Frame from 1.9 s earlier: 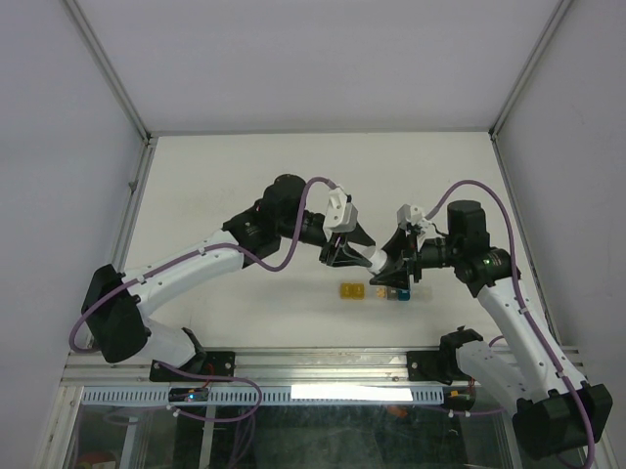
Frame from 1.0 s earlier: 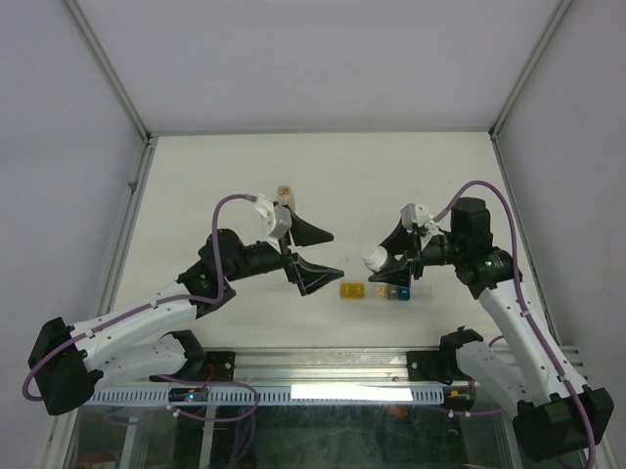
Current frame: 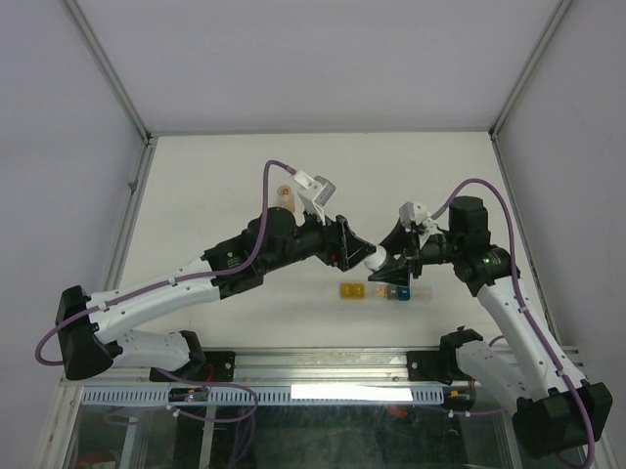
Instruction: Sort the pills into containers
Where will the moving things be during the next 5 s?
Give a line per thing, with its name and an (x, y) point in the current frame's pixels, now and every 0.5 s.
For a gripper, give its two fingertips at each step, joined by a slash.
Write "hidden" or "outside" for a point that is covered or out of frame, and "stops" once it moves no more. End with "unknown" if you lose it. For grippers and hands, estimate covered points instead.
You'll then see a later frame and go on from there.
robot's left gripper: (356, 235)/(375, 247) (365, 244)/(379, 255) (369, 248)/(378, 255) (370, 248)/(378, 257) (371, 248)/(377, 258) (373, 249)/(378, 261) (372, 251)/(375, 265) (375, 253)/(375, 268) (375, 253)/(376, 268) (373, 250)/(377, 260) (374, 240)/(381, 247)

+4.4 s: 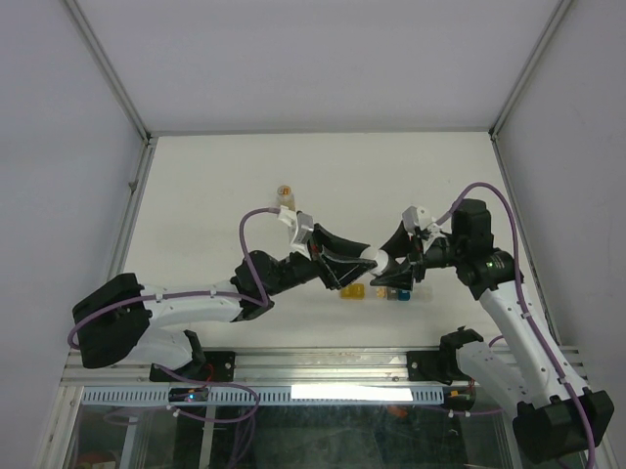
pill bottle with white cap: (382, 263) (383, 258) (384, 254) (384, 250) (385, 253) (385, 256) (385, 258) (385, 258) (385, 258) (383, 256) (382, 254)
robot's left gripper: (373, 250)/(377, 262) (374, 241)/(381, 248) (373, 237)/(383, 244) (372, 239)/(386, 251) (355, 246)/(379, 269) (347, 224)/(363, 253) (369, 240)/(377, 264) (373, 239)/(378, 260) (375, 244)/(379, 256) stops
robot's right gripper: (370, 279)/(368, 259) (370, 269)/(371, 249) (371, 264)/(373, 246) (370, 264)/(372, 245) (370, 263)/(372, 244) (370, 272)/(369, 252) (369, 274)/(367, 255) (369, 274)/(367, 255) (369, 275)/(367, 256) (368, 272)/(367, 253) (367, 269)/(367, 251)

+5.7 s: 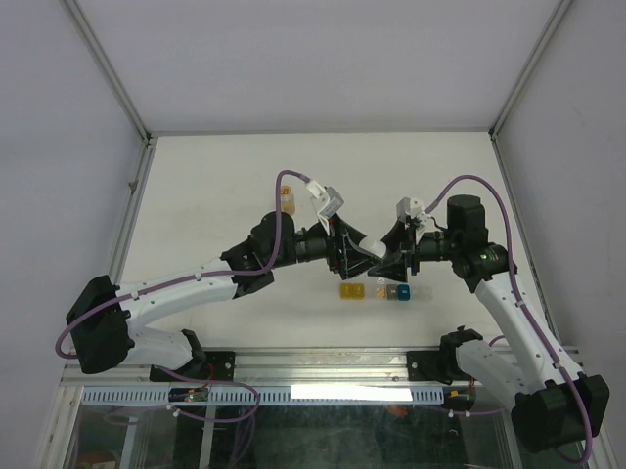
robot's left gripper: (372, 242)/(383, 261) (363, 242)/(380, 267) (359, 240)/(377, 261) (361, 235)/(376, 250) (366, 236)/(379, 248) (369, 236)/(378, 244) (373, 235)/(381, 245) (377, 241)/(381, 253) (381, 247)/(378, 261) (379, 246)/(379, 259) (377, 240)/(384, 248)

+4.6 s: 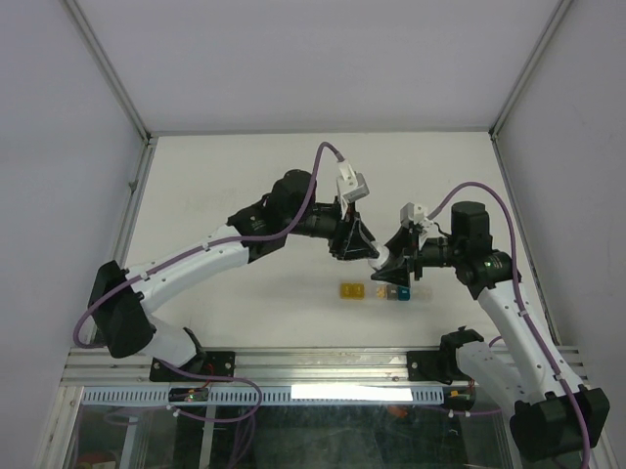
robot's left gripper: (376, 244)/(379, 255) (377, 237)/(386, 244) (375, 235)/(389, 242) (363, 237)/(384, 252) (358, 228)/(378, 255) (372, 228)/(389, 247) (375, 235)/(386, 248) (377, 239)/(384, 247) (377, 241)/(384, 249) (382, 249)/(379, 264) (354, 213)/(357, 255)

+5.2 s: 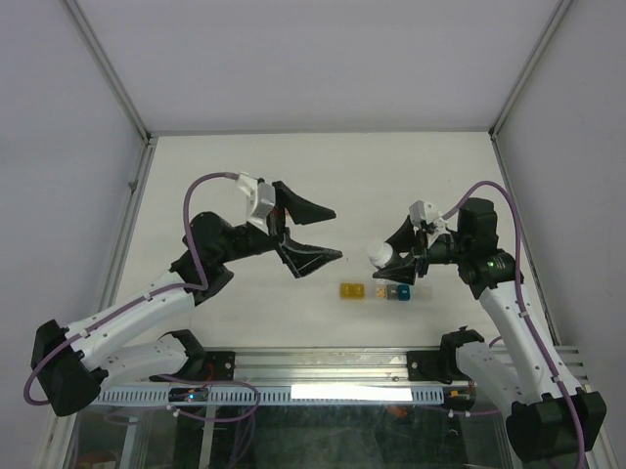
robot's left gripper: (336, 214)/(343, 251) (348, 230)/(371, 252) (365, 231)/(383, 246) (376, 242)/(385, 250) (377, 248)/(376, 263) (346, 217)/(354, 257) (355, 227)/(378, 248) (362, 230)/(383, 245) (369, 236)/(386, 249) (376, 246)/(382, 250) (375, 248)/(375, 262)

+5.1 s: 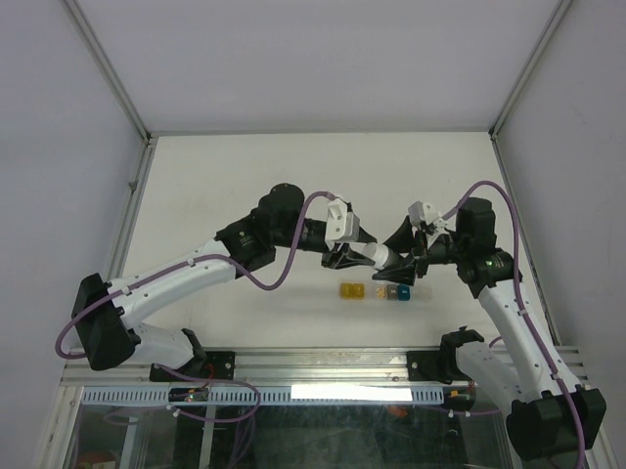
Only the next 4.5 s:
robot's left gripper: (376, 246)/(375, 261) (362, 222)/(366, 267) (352, 230)/(366, 248) (366, 235)/(382, 246) (374, 243)/(382, 250) (376, 247)/(378, 261) (380, 232)/(374, 272) (355, 226)/(372, 254) (367, 234)/(388, 253) (379, 245)/(380, 246)

